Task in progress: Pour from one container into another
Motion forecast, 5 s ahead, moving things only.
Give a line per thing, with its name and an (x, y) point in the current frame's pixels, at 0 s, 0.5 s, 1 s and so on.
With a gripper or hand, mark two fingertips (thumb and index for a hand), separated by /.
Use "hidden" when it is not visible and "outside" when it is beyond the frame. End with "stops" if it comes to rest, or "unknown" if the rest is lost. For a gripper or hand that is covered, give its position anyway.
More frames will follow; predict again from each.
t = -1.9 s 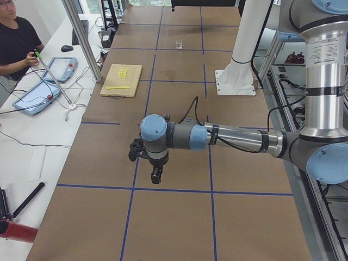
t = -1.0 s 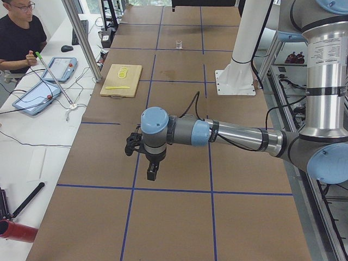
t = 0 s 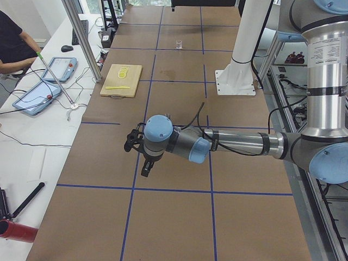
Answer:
black computer mouse: (67, 48) (67, 48) (67, 48) (67, 48) (67, 48) (67, 48) (67, 48) (67, 48) (64, 49) (57, 50) (51, 51)
hand on the left: (36, 57)/(35, 60) (36, 57)/(34, 61) (36, 58)/(34, 61) (35, 59)/(34, 61) (35, 59)/(33, 62) (35, 59)/(33, 62) (36, 58)/(34, 61) (36, 57)/(34, 60) (38, 56)/(38, 59) (41, 55)/(44, 56) (44, 55)/(50, 54)
robot's left gripper: (146, 172)/(154, 154) (149, 152)/(156, 136) (155, 129)/(161, 116) (155, 114)/(160, 101) (158, 115)/(161, 104) (168, 119)/(170, 107) (172, 124)/(173, 111) (172, 125)/(173, 114) (170, 129)/(171, 119) (166, 131)/(167, 121) (165, 129)/(166, 120)

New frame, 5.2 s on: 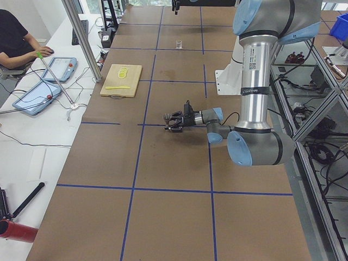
metal jigger: (167, 122) (167, 122) (167, 122) (167, 122) (166, 121) (167, 109) (167, 97) (166, 90) (166, 83) (165, 78) (165, 78)
hand on the left: (45, 54)/(53, 53) (46, 54)/(54, 53) (46, 54)/(54, 53) (46, 54)/(54, 53) (46, 54)/(54, 53) (40, 57)/(44, 58) (34, 61)/(33, 64) stops
robot's left gripper: (165, 129)/(165, 120) (165, 127)/(165, 121) (165, 127)/(165, 122) (165, 125)/(165, 121) (164, 124)/(165, 121) (164, 118)/(165, 115) (165, 100)/(165, 98) (165, 91)/(166, 88) (163, 84)/(164, 82) stops
robot's right gripper: (176, 16)/(173, 13) (176, 16)/(173, 13) (176, 16)/(173, 13) (176, 16)/(173, 13) (176, 16)/(173, 13) (175, 16)/(172, 12) (172, 17)/(168, 14) (171, 24)/(168, 21) (175, 31)/(172, 28) (178, 39)/(176, 35) (181, 42)/(179, 36)

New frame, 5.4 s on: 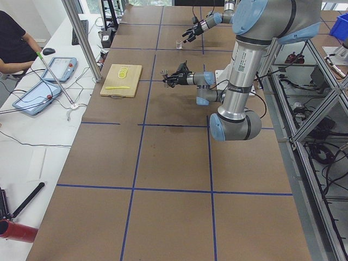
metal jigger: (165, 78) (165, 77) (165, 75) (165, 74) (165, 74) (165, 74) (166, 74) (166, 73) (168, 71) (170, 69) (171, 67)
robot's left gripper: (163, 81)/(164, 80) (163, 78)/(165, 76) (163, 77)/(165, 75) (163, 77)/(165, 75) (163, 77)/(165, 75) (163, 77)/(165, 75) (164, 77)/(165, 75) (165, 76)/(167, 75) (167, 74)/(169, 73) (168, 72)/(170, 71) (169, 70)/(171, 68)
robot's right gripper: (183, 43)/(182, 37) (183, 45)/(182, 39) (182, 50)/(182, 44) (179, 49)/(179, 43) (177, 49)/(177, 44) (176, 50)/(176, 45) (174, 48)/(174, 45) (172, 45)/(171, 42) (170, 48)/(169, 45) stops

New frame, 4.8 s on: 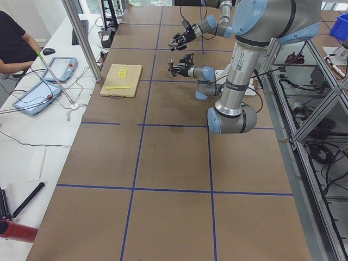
robot's right gripper: (171, 50)/(169, 46) (171, 50)/(169, 45) (170, 51)/(168, 45) (170, 51)/(167, 45) (169, 50)/(167, 44) (169, 50)/(167, 43) stops

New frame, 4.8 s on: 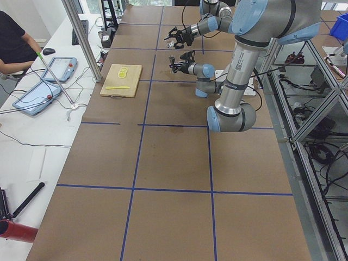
metal jigger: (172, 64) (172, 65) (173, 71) (173, 76) (173, 84) (173, 98) (173, 113) (174, 122) (177, 122) (180, 122) (180, 121)
small clear glass cup: (170, 43) (173, 45) (174, 40) (175, 36) (176, 33) stops
robot's left gripper: (170, 67)/(172, 65) (170, 67)/(172, 66) (170, 67)/(172, 66) (169, 70)/(171, 68) (169, 87)/(171, 85) (165, 108)/(167, 105) (168, 120)/(170, 117) (171, 126)/(172, 123) (175, 126)/(176, 124) (177, 124)/(178, 121) (178, 123)/(178, 121)
robot's right gripper: (168, 46)/(165, 40) (171, 49)/(169, 42) (171, 47)/(169, 41) (172, 41)/(171, 37) (174, 37)/(173, 33) stops

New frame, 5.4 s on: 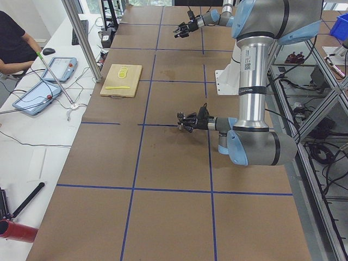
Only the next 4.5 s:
robot's left gripper: (178, 123)/(179, 121) (177, 123)/(178, 121) (176, 124)/(177, 122) (175, 125)/(177, 123) (176, 125)/(177, 123) (176, 126)/(177, 122) (175, 125)/(177, 120) (176, 128)/(181, 117) (178, 131)/(184, 121) (183, 138)/(192, 130)

